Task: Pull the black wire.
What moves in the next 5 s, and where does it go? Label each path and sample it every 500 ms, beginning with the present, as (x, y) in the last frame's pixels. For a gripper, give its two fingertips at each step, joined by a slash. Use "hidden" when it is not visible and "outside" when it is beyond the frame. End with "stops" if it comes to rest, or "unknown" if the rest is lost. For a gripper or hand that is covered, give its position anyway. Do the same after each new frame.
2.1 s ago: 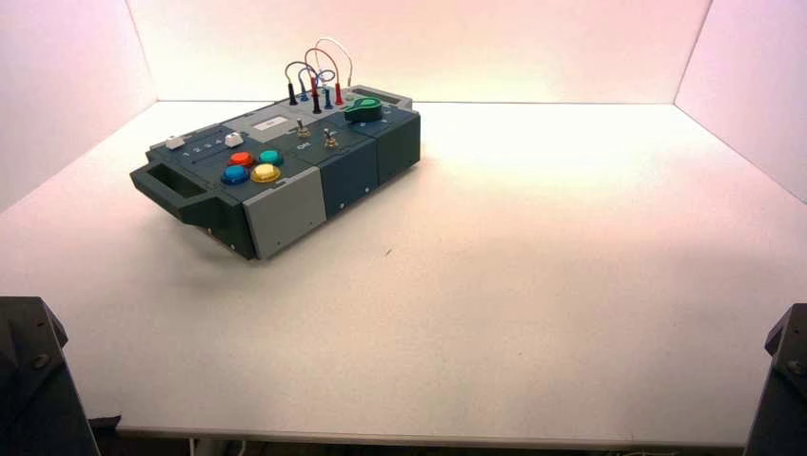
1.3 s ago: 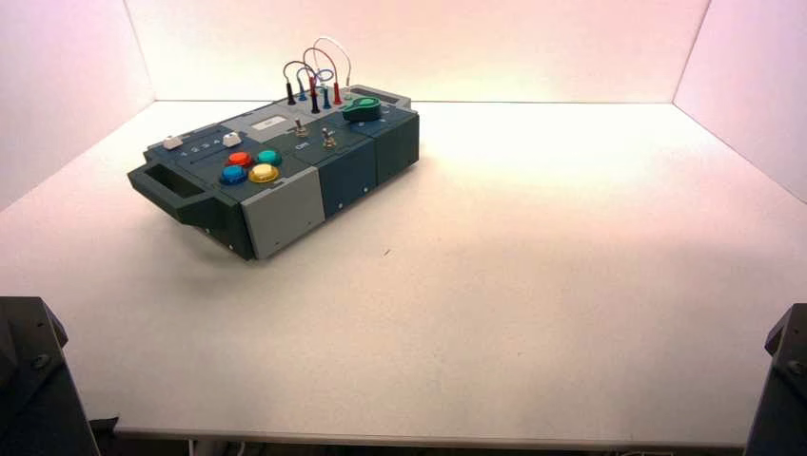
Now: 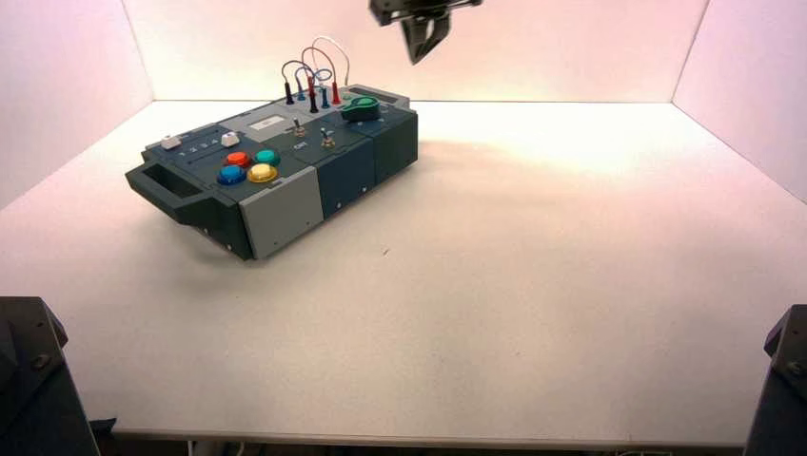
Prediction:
control box with buttons and handles: (285, 165) (285, 165) (285, 165) (285, 166) (285, 168) (299, 175) (332, 184) (353, 188) (375, 193) stops
black wire with plugs: (301, 89) (301, 89) (301, 89) (302, 90) (304, 91) (328, 97) (371, 105) (397, 112) (422, 120) stops
robot's right gripper: (413, 51)/(414, 51) (375, 82)/(375, 82) (380, 99)/(381, 99) (382, 102)/(382, 102) (391, 108)/(391, 108) (418, 120)/(418, 120) (465, 145)/(465, 145) (500, 159)/(500, 159) (527, 176)/(527, 176) (518, 91)/(518, 91) (445, 55)/(445, 55)

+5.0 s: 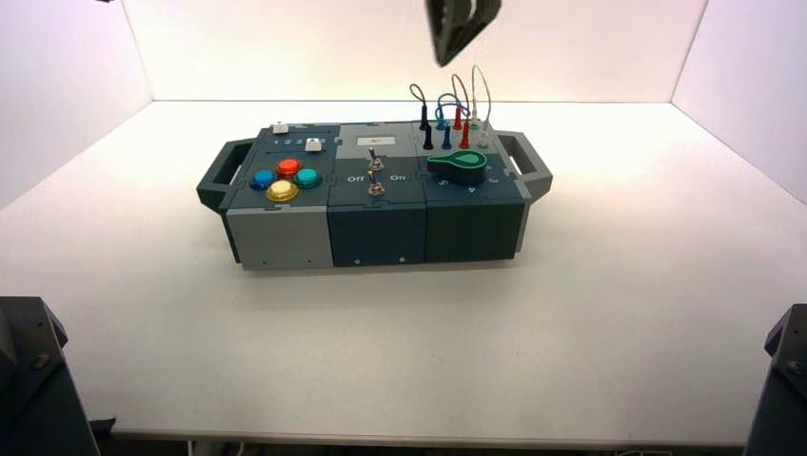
robot's left gripper: outside (98, 8)/(98, 8) outside outside outside outside outside outside outside outside outside
robot's right gripper: (445, 55)/(445, 55) (415, 88)/(473, 79) (403, 124)/(453, 118) (399, 138)/(447, 130) (415, 140)/(461, 134) (408, 132)/(455, 127) (399, 126)/(446, 122) (399, 140)/(445, 135) (399, 144)/(440, 139) (416, 141)/(430, 139) (416, 136)/(430, 134)

